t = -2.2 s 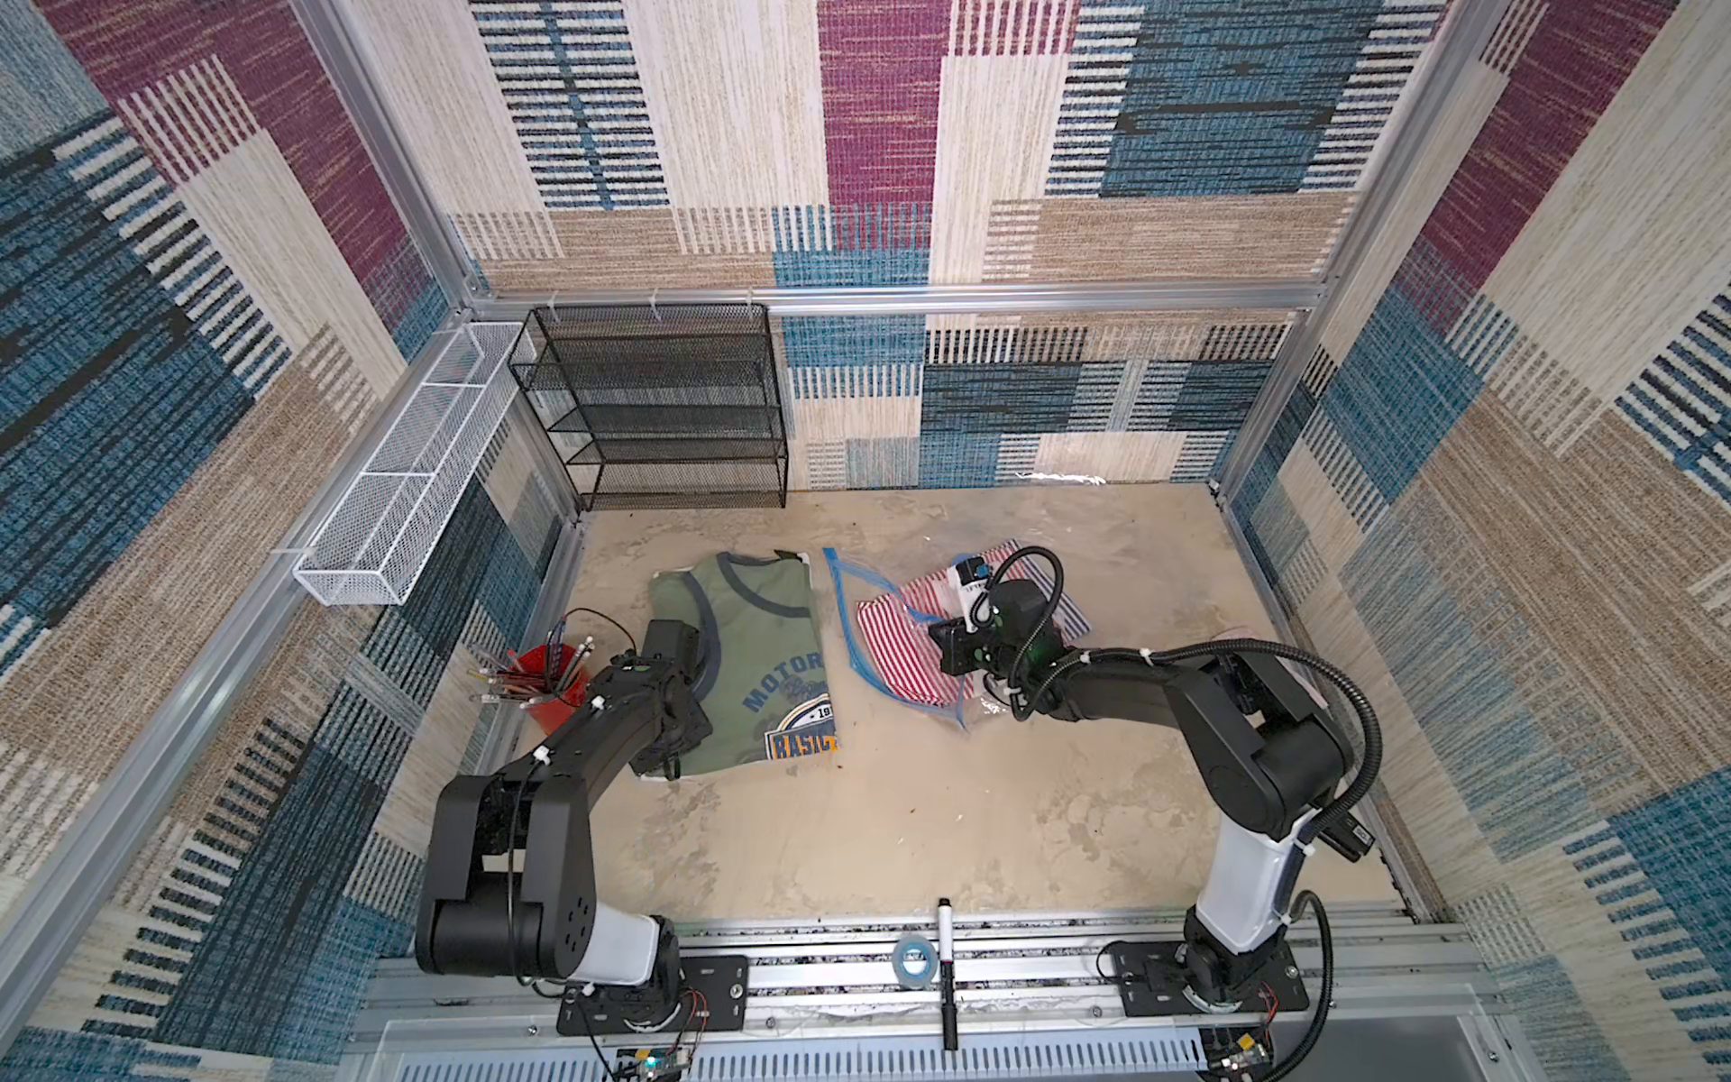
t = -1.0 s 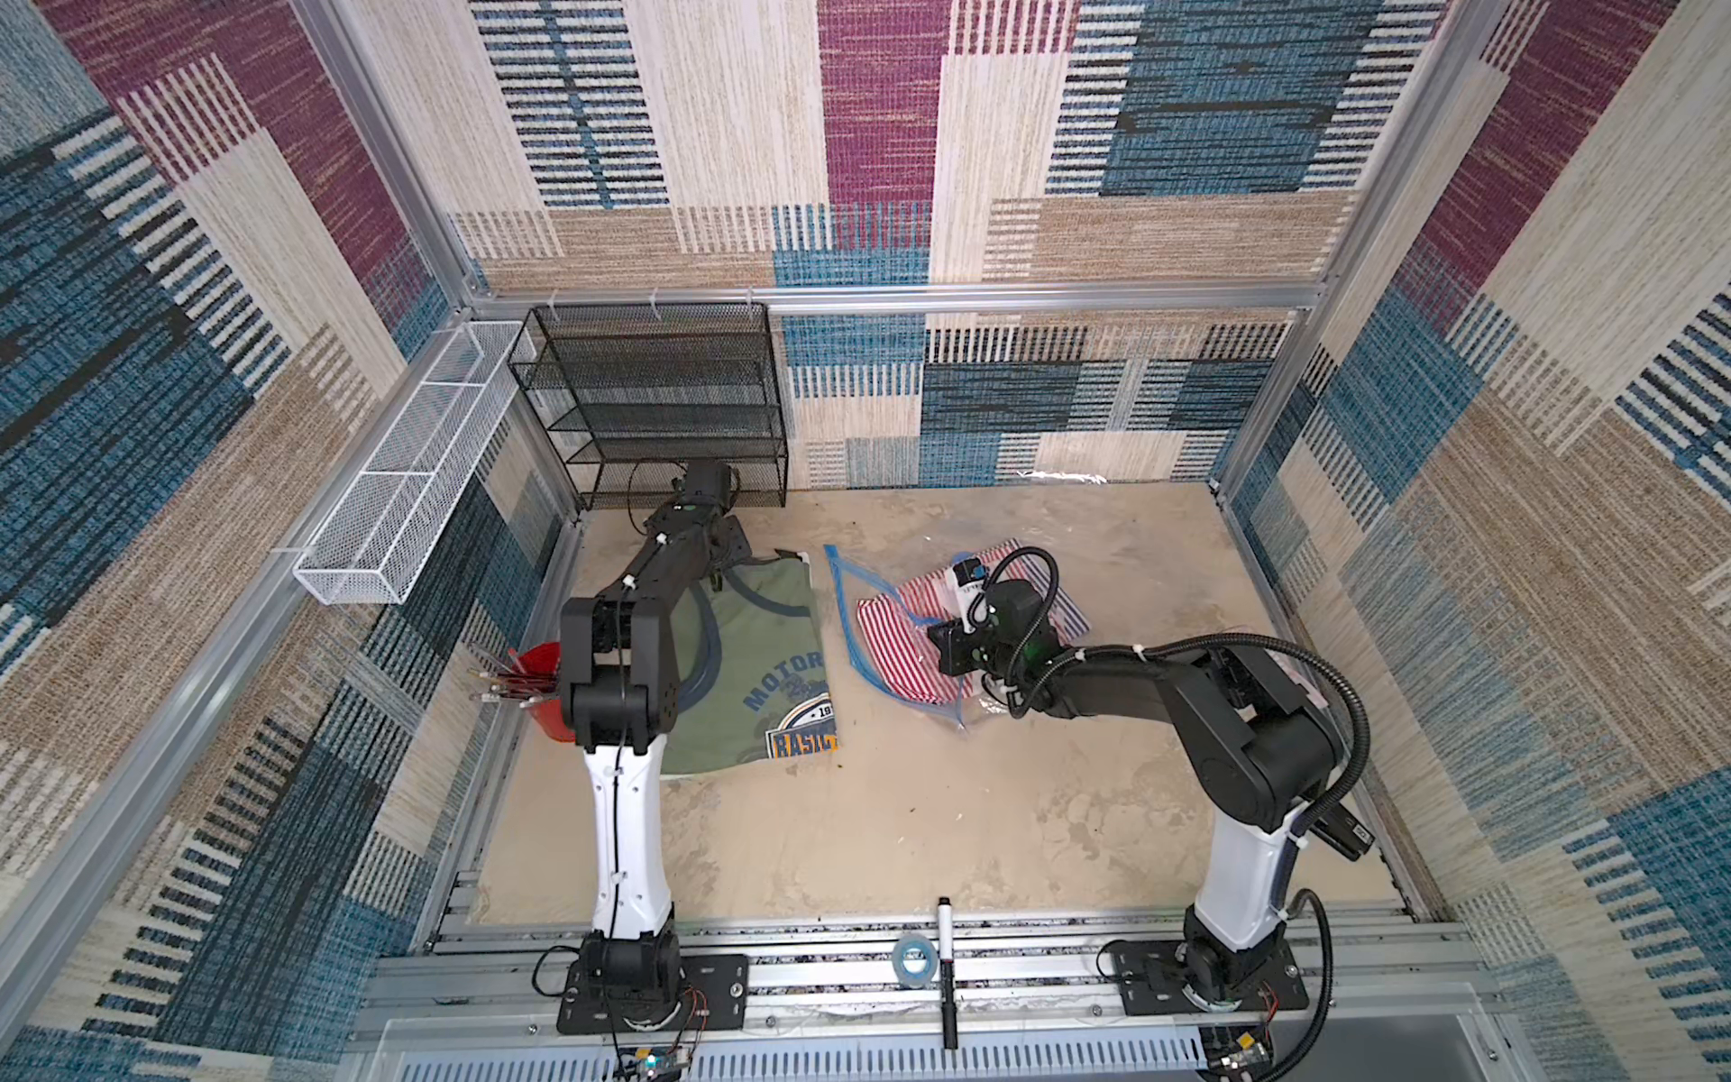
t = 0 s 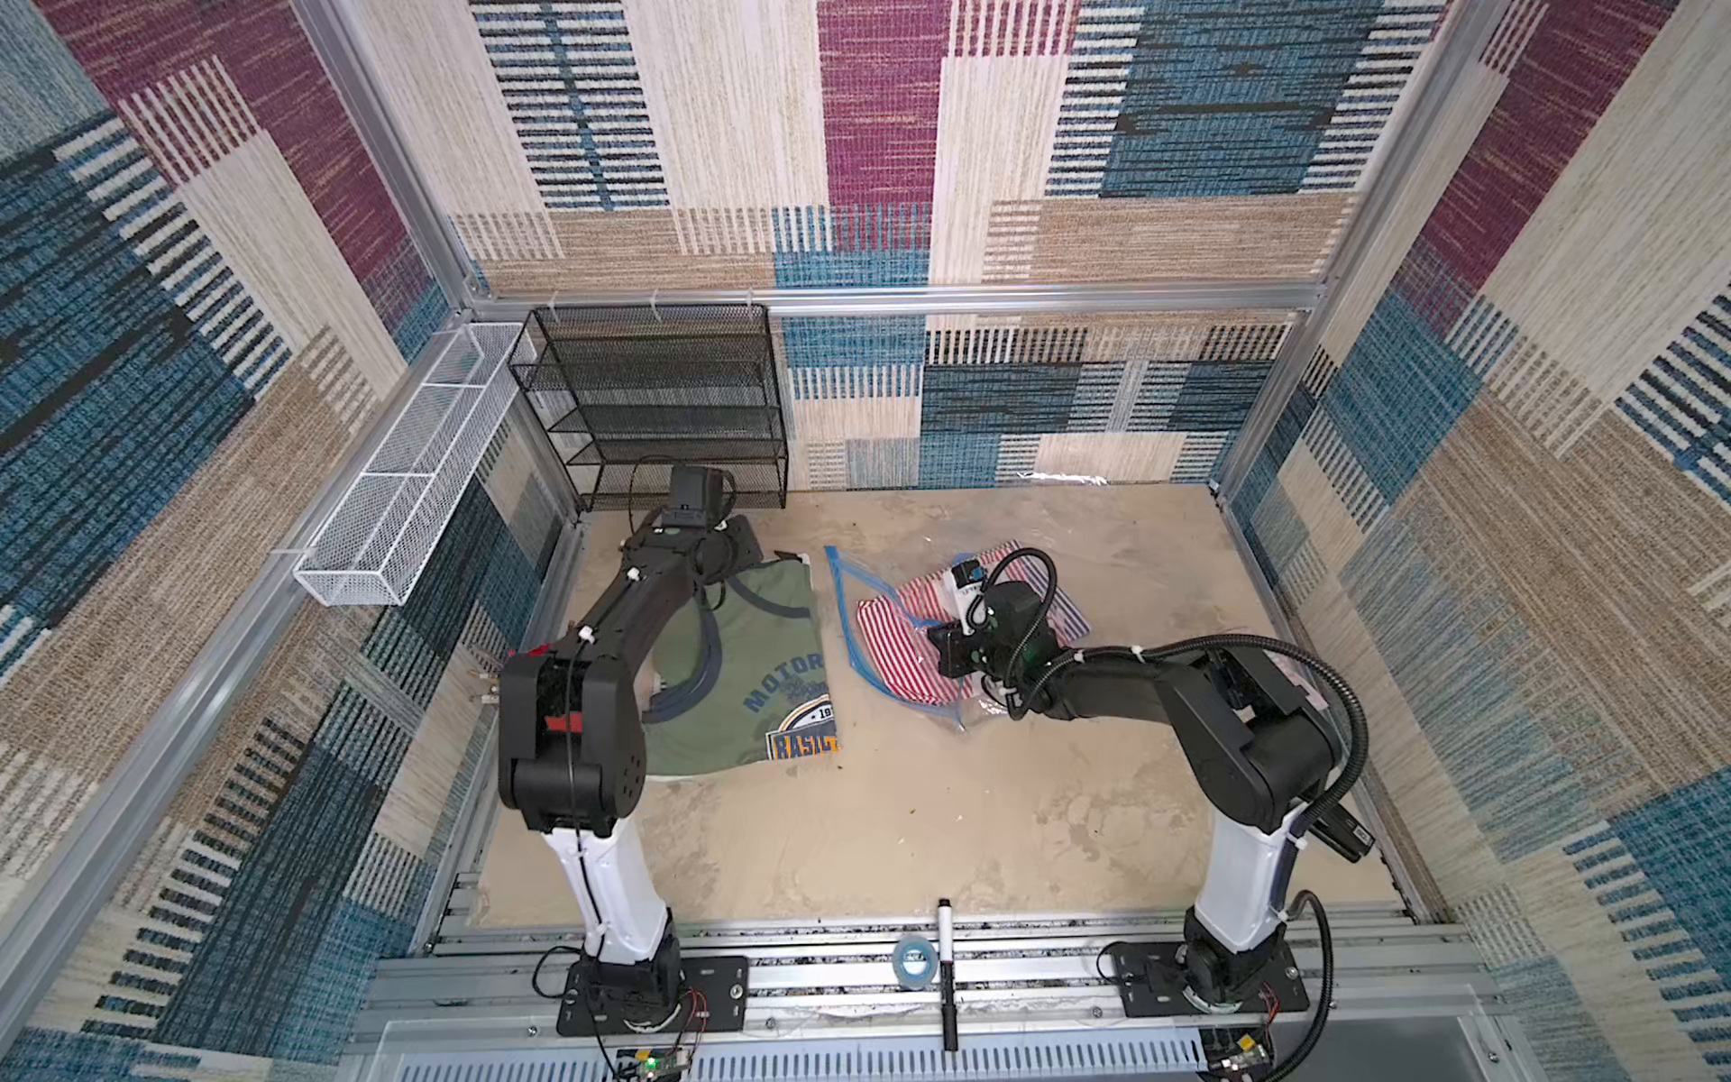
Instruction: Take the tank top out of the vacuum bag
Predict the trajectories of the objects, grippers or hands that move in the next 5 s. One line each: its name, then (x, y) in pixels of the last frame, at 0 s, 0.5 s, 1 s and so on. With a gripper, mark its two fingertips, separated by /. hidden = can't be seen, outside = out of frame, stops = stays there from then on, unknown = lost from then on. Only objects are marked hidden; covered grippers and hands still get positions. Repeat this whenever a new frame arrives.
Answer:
robot's left gripper: (730, 556)/(751, 546) (797, 668)/(818, 659) (849, 674)/(867, 665) (861, 658)/(878, 649) (868, 653)/(885, 644) (877, 659)/(893, 651) (886, 653)/(889, 651) (895, 643)/(896, 642) (906, 612)/(907, 612) (896, 603)/(897, 603) (870, 610)/(872, 609)

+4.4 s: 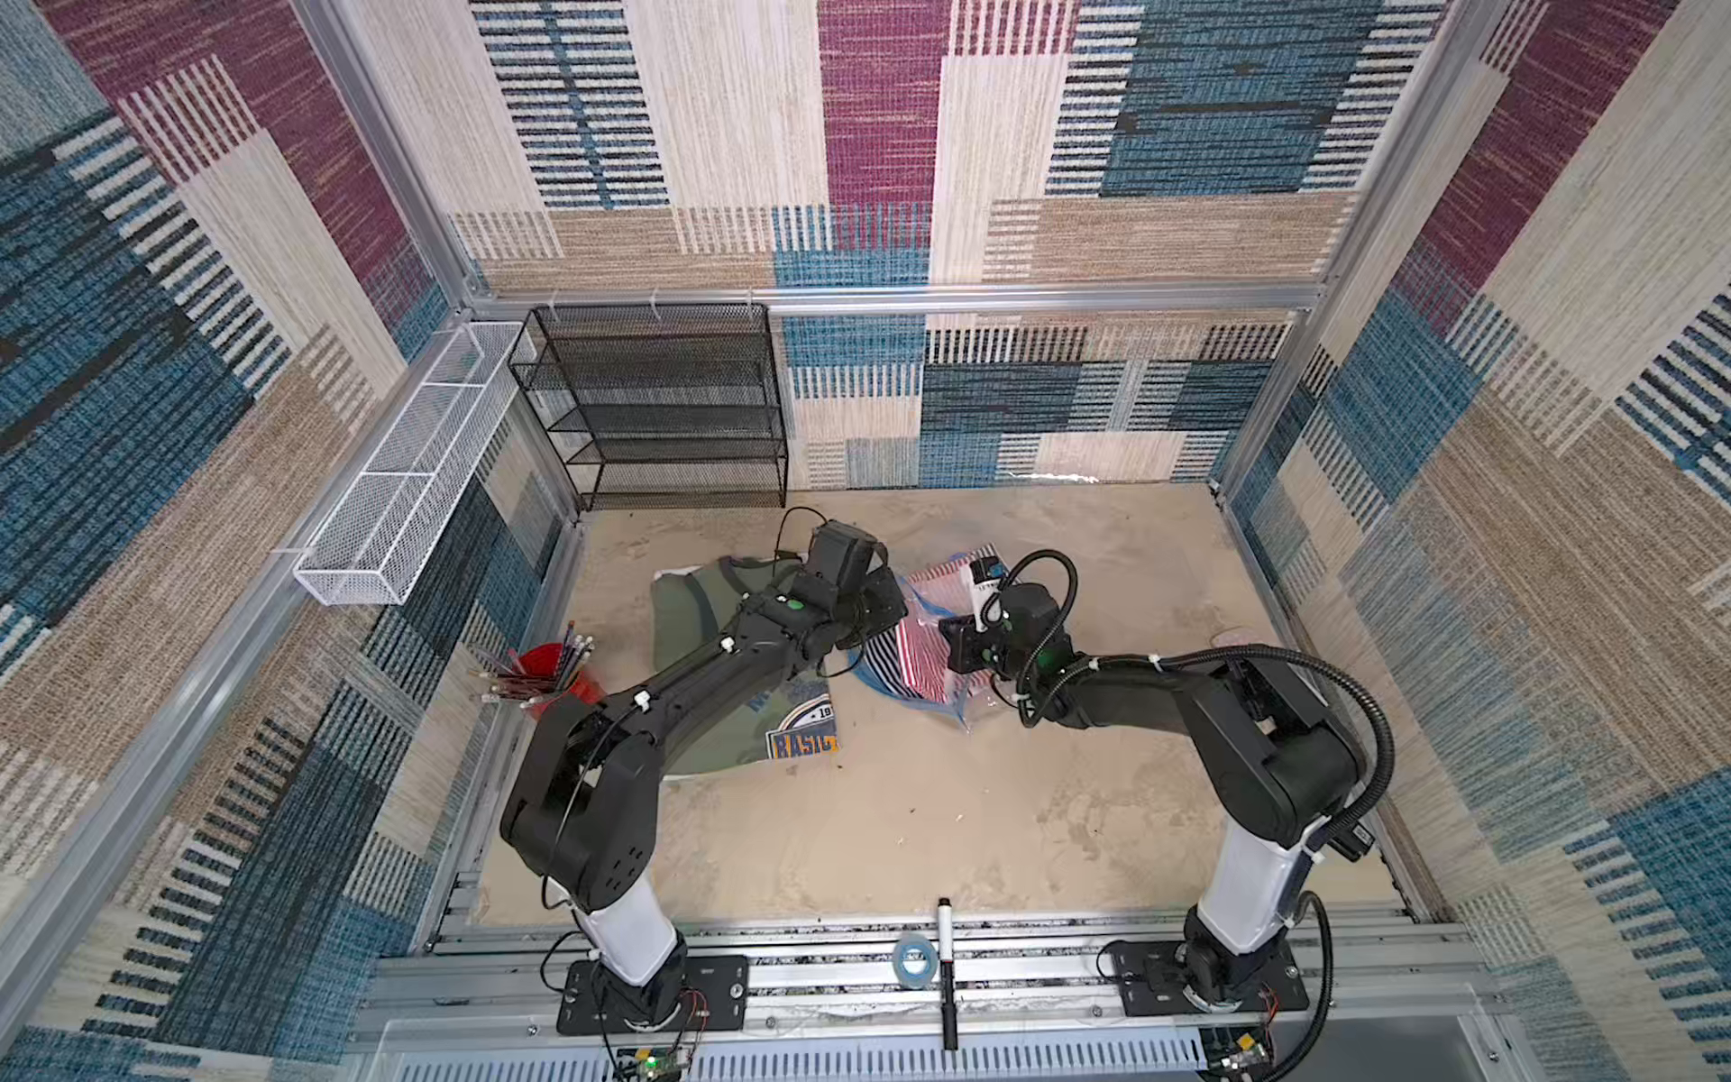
red and white striped tank top: (939, 625) (927, 633) (915, 640) (906, 646) (904, 646) (907, 643) (906, 640) (884, 639) (840, 637) (789, 626) (752, 595)
robot's left gripper: (898, 603)/(899, 602) (880, 606)/(881, 606) (837, 652)/(838, 652) (832, 679)/(843, 672) (834, 703)/(852, 688) (865, 670)/(867, 668) (875, 639)/(876, 638) (861, 611)/(863, 610) (822, 587)/(823, 585) (771, 567)/(772, 565) (723, 532)/(724, 530)

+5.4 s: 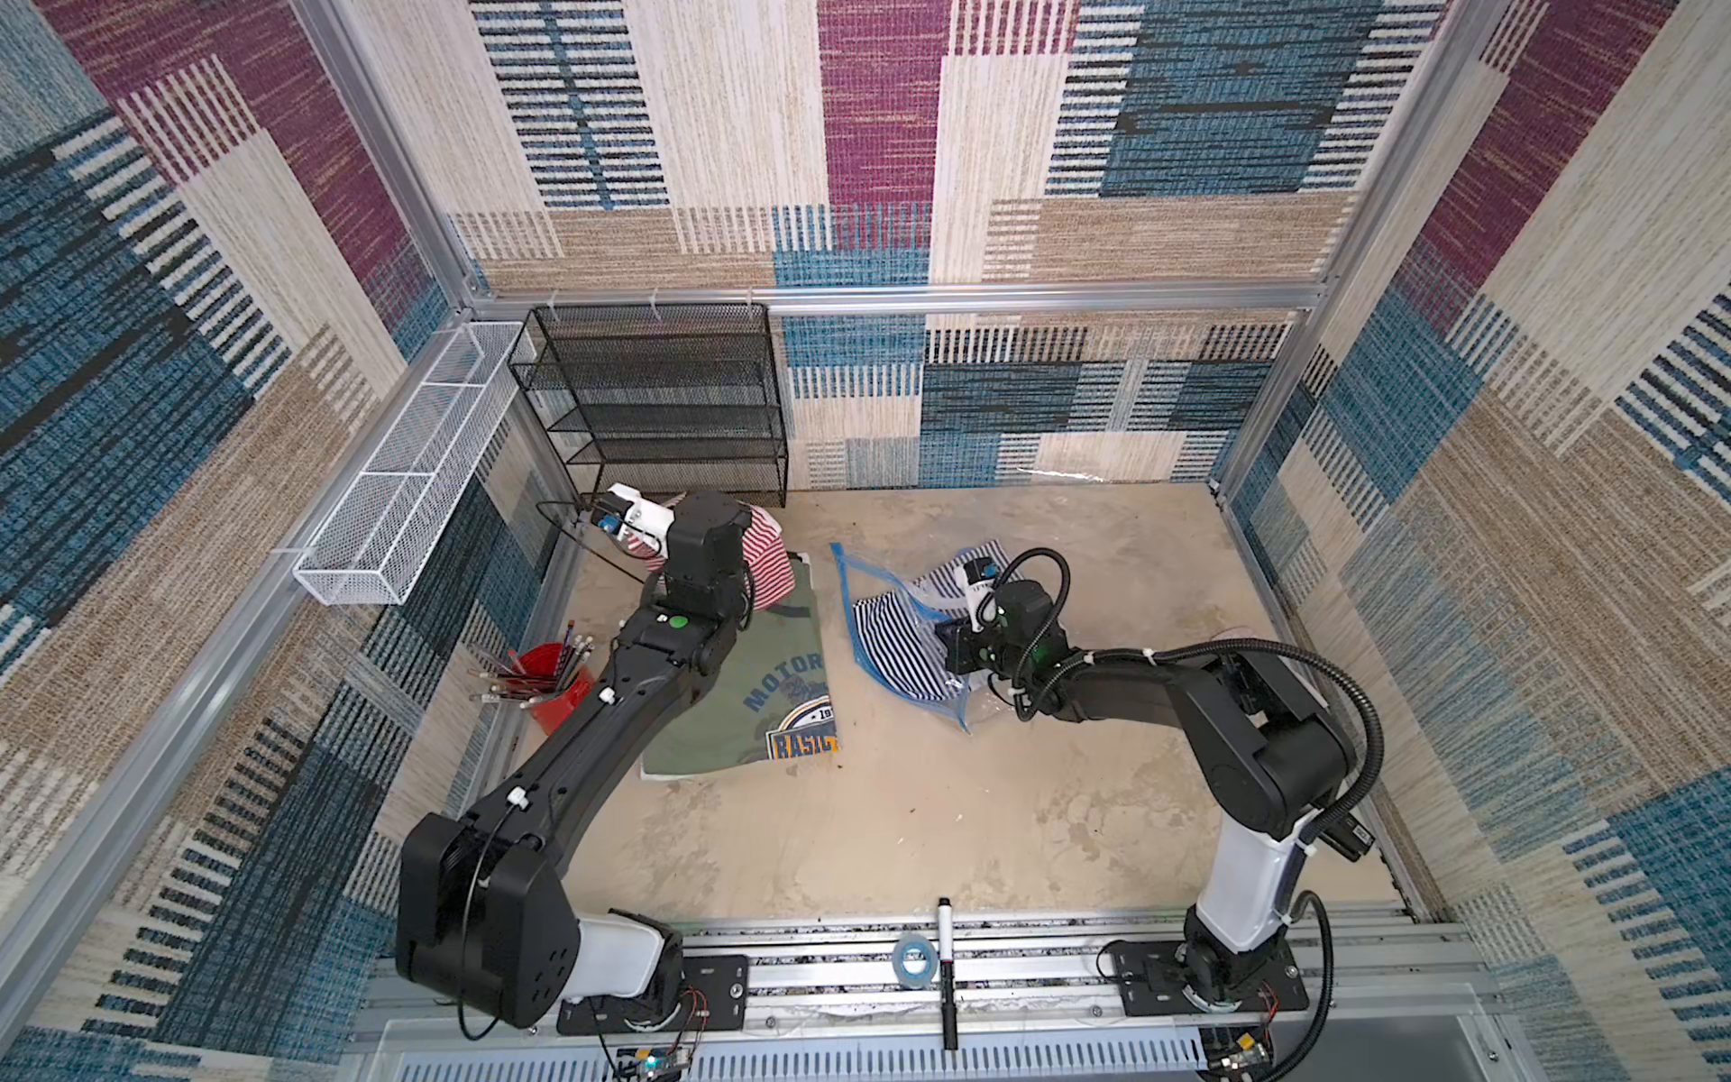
red and white striped tank top: (733, 557) (727, 529) (725, 519) (725, 557) (725, 596) (725, 618) (725, 637) (727, 646) (729, 652) stops
robot's left gripper: (697, 492)/(698, 491) (695, 459)/(695, 457) (701, 441)/(702, 439) (699, 481)/(700, 480) (701, 571)/(702, 569) (711, 650)/(712, 648) (711, 699)/(711, 697) (714, 729)/(714, 727) (734, 705)/(734, 703) (743, 724)/(742, 708) (728, 756)/(744, 720)

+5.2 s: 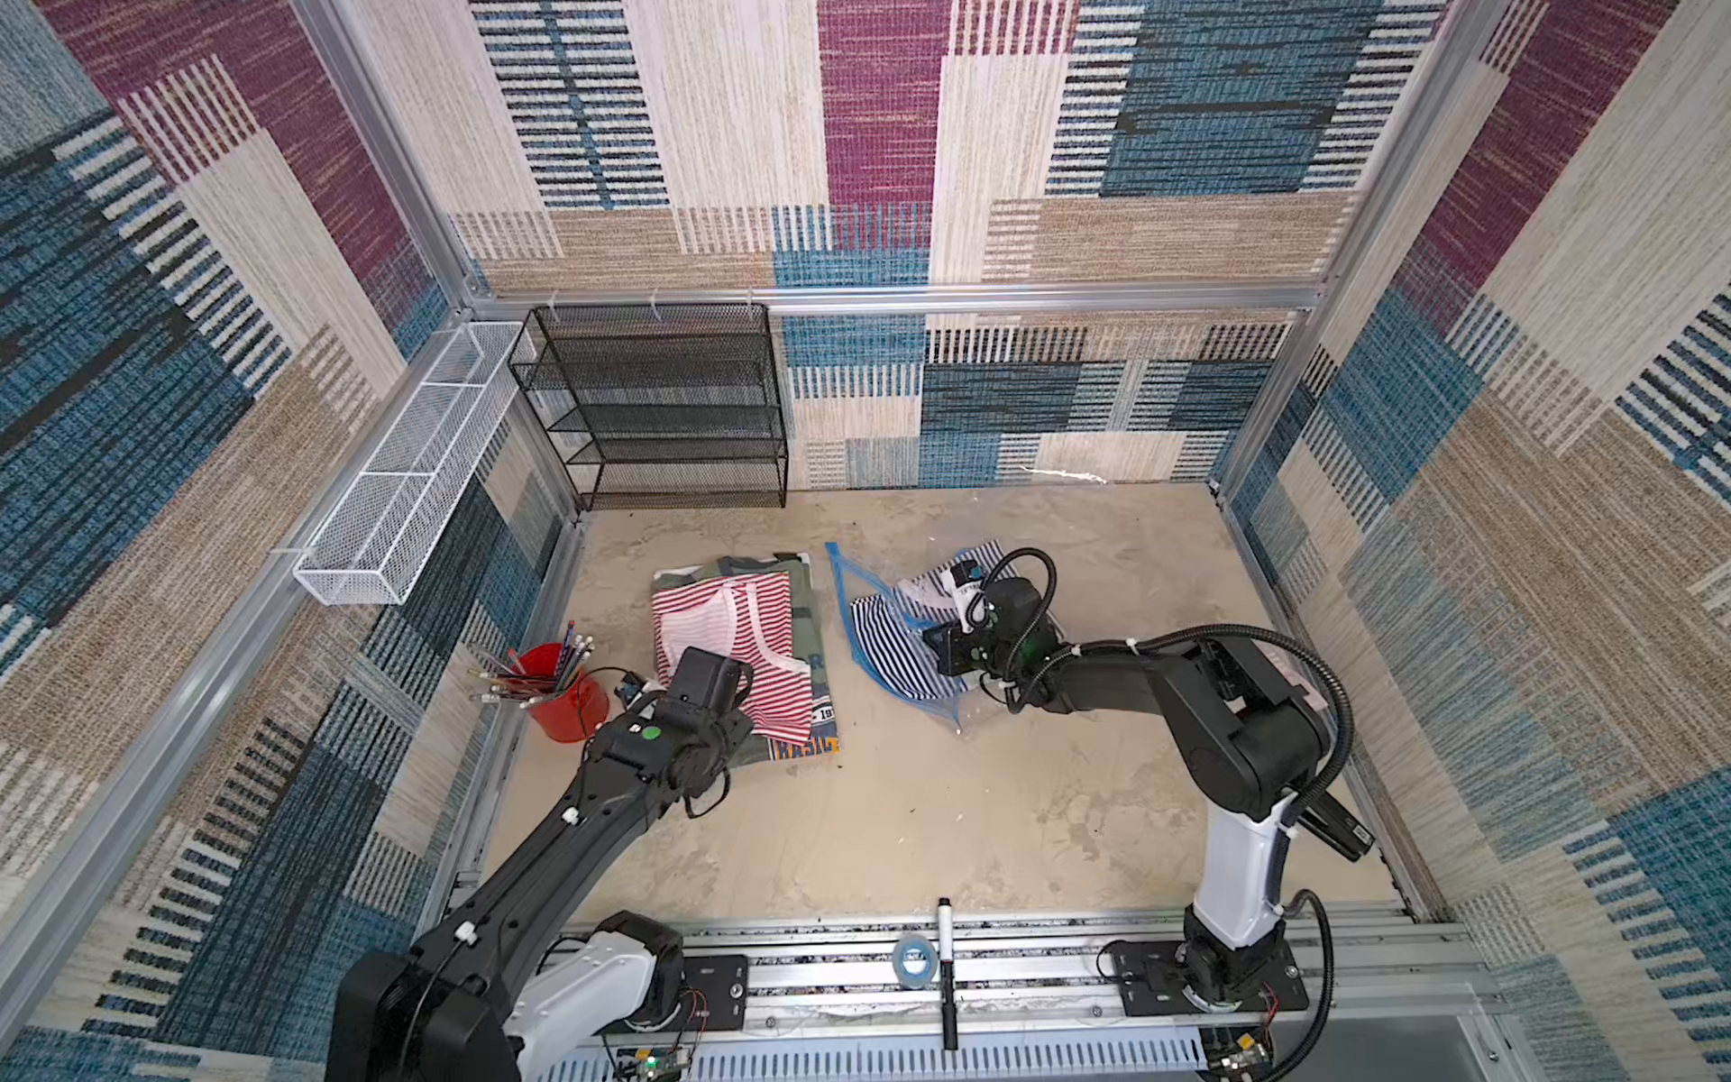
robot's left gripper: (707, 752)/(730, 721) (674, 755)/(697, 737) (686, 750)/(688, 749) (651, 760)/(657, 755) (706, 714)/(730, 708) (772, 731)/(795, 736) (773, 729)/(773, 729) (783, 710)/(784, 711) (800, 709)/(823, 710) (703, 709)/(728, 701) (698, 672)/(723, 663)

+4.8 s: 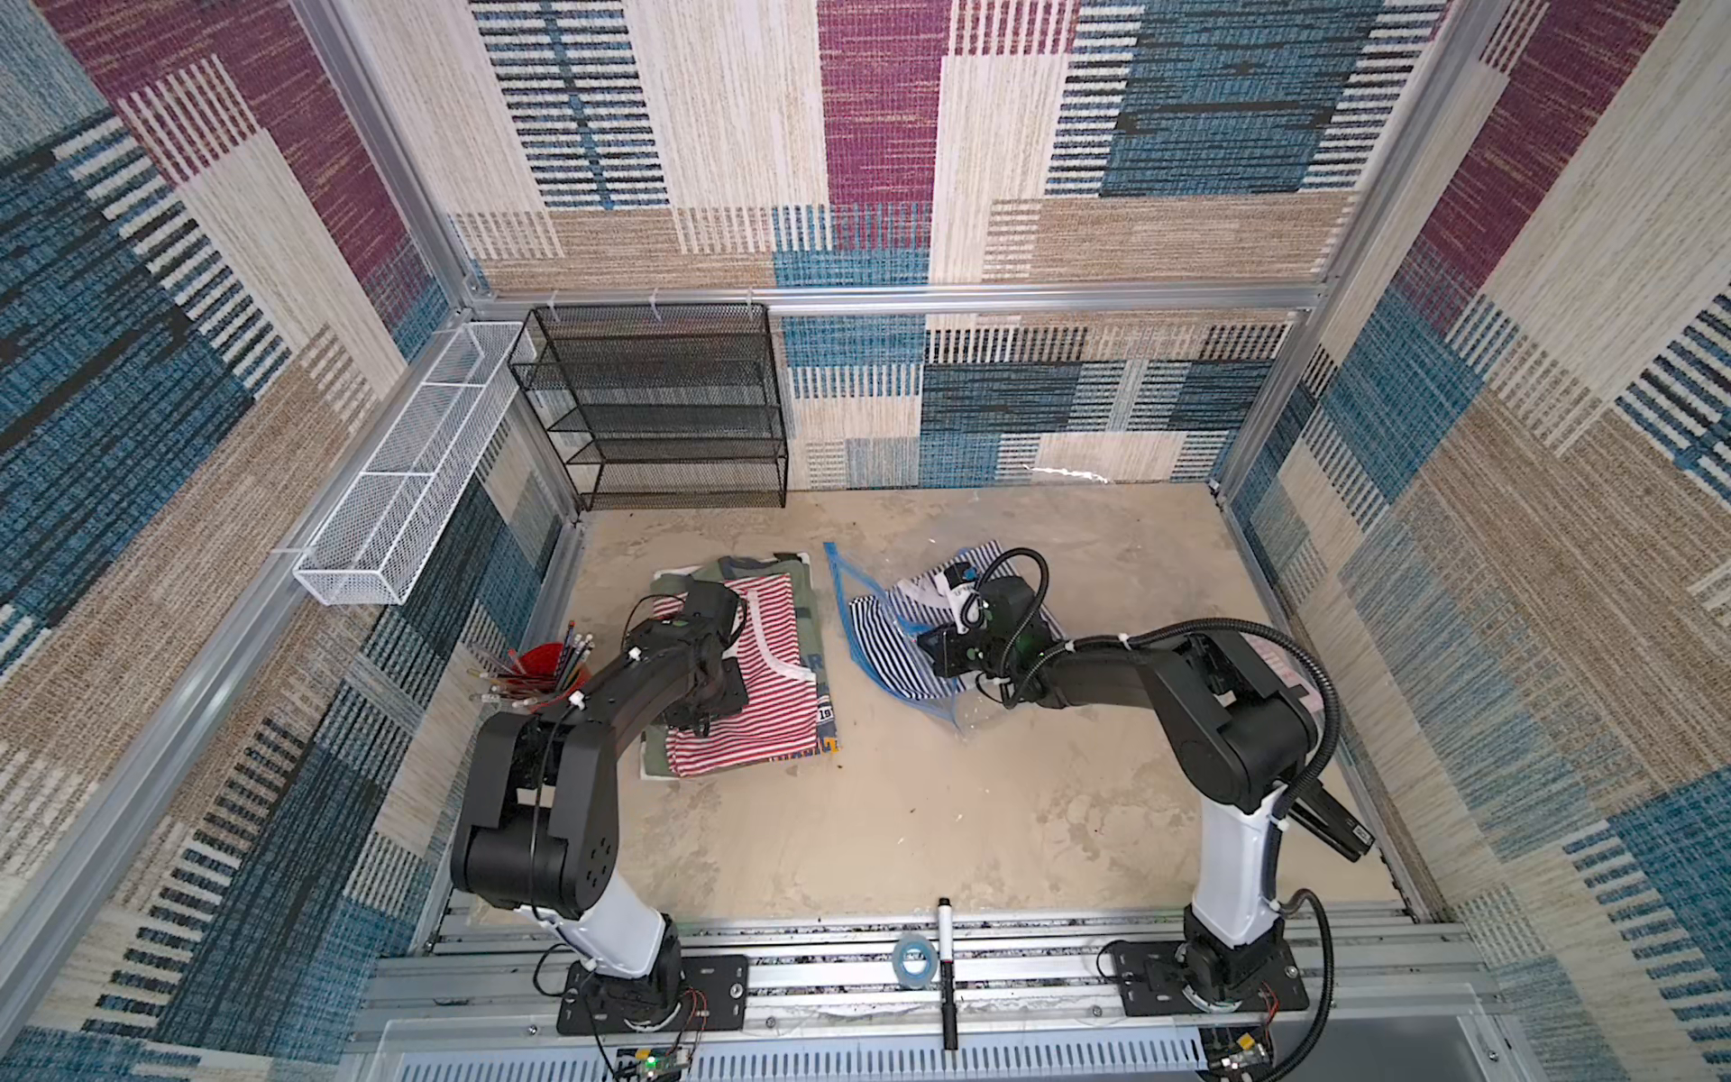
robot's left gripper: (698, 715)/(722, 707) (751, 611)/(773, 603) (789, 587)/(805, 577) (739, 563)/(755, 551) (732, 571)/(745, 557) (755, 585)/(771, 572) (781, 680)/(800, 670) (773, 747)/(793, 735) (821, 707)/(838, 698) (860, 646)/(876, 637) (862, 656)/(878, 647)

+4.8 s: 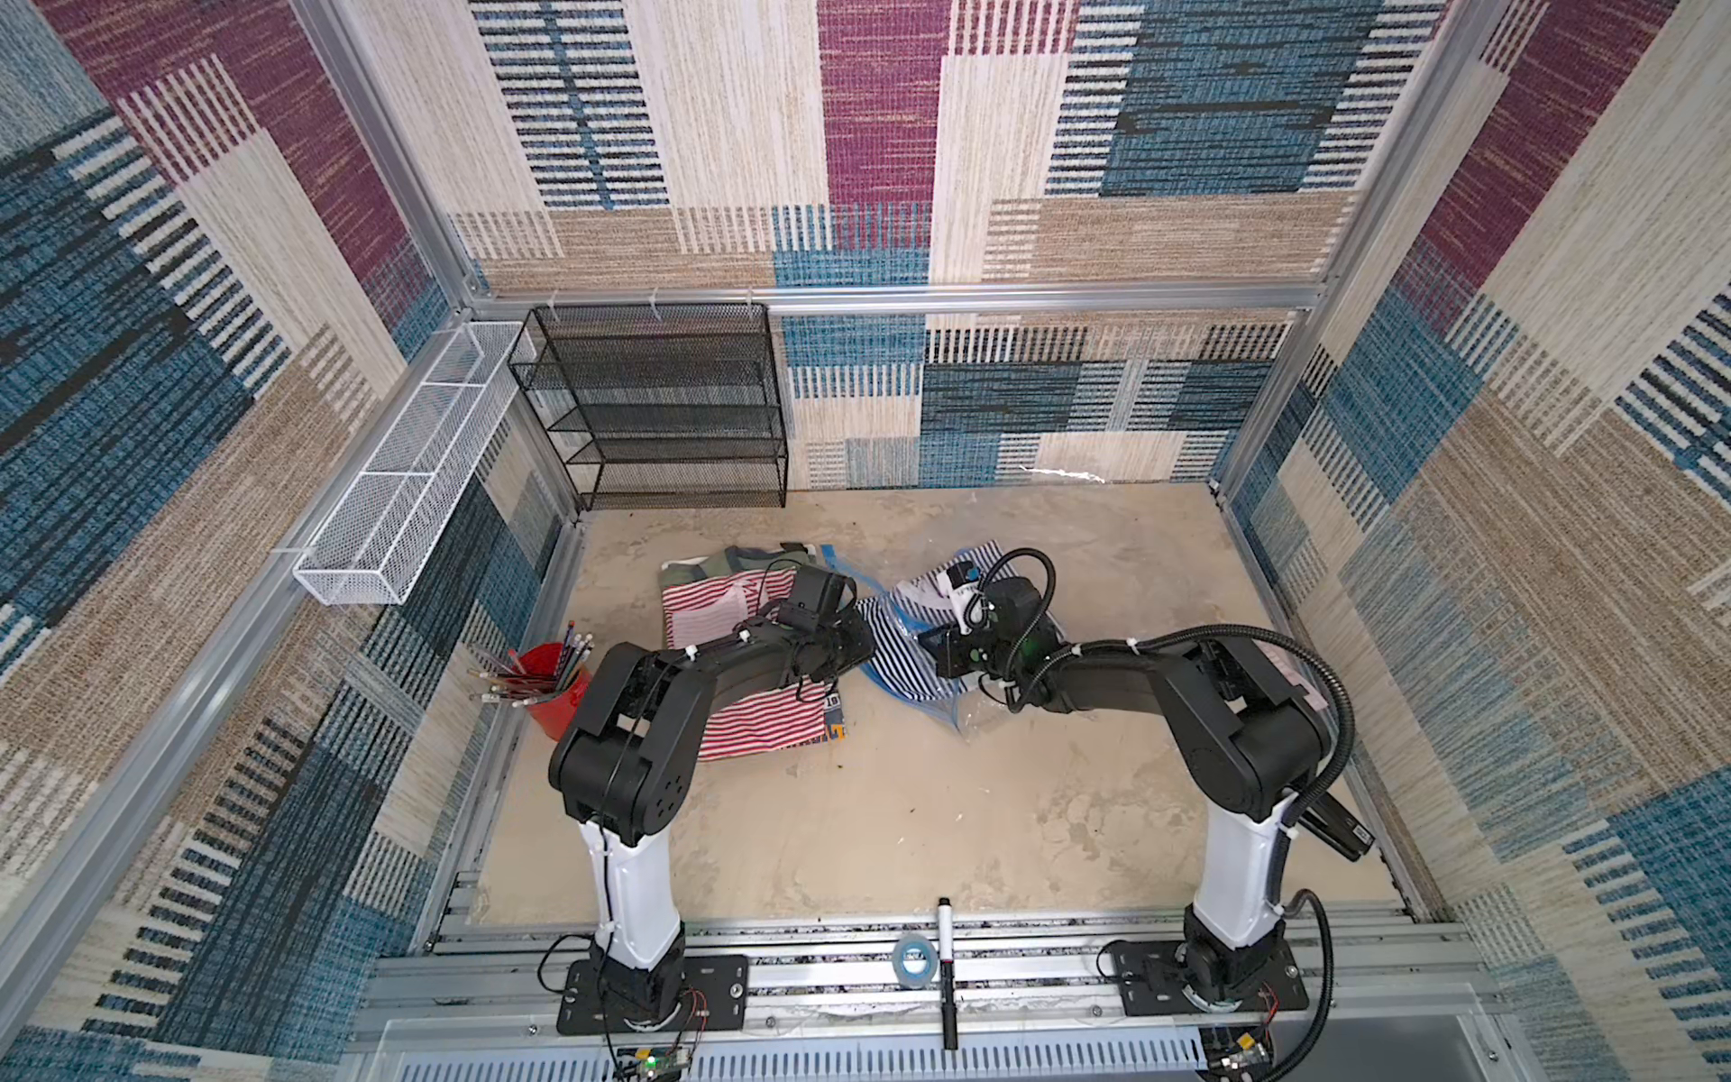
navy and white striped tank top: (939, 628) (939, 628) (940, 628) (941, 628) (941, 628) (922, 622) (876, 644) stops
robot's left gripper: (861, 652)/(877, 643) (866, 654)/(881, 645) (868, 650)/(883, 641) (874, 646)/(887, 638) (887, 631)/(887, 631) (875, 606)/(876, 605) (806, 646)/(807, 645) (796, 681)/(808, 674) (802, 691)/(819, 676) (818, 676)/(831, 662) (837, 647)/(837, 647)

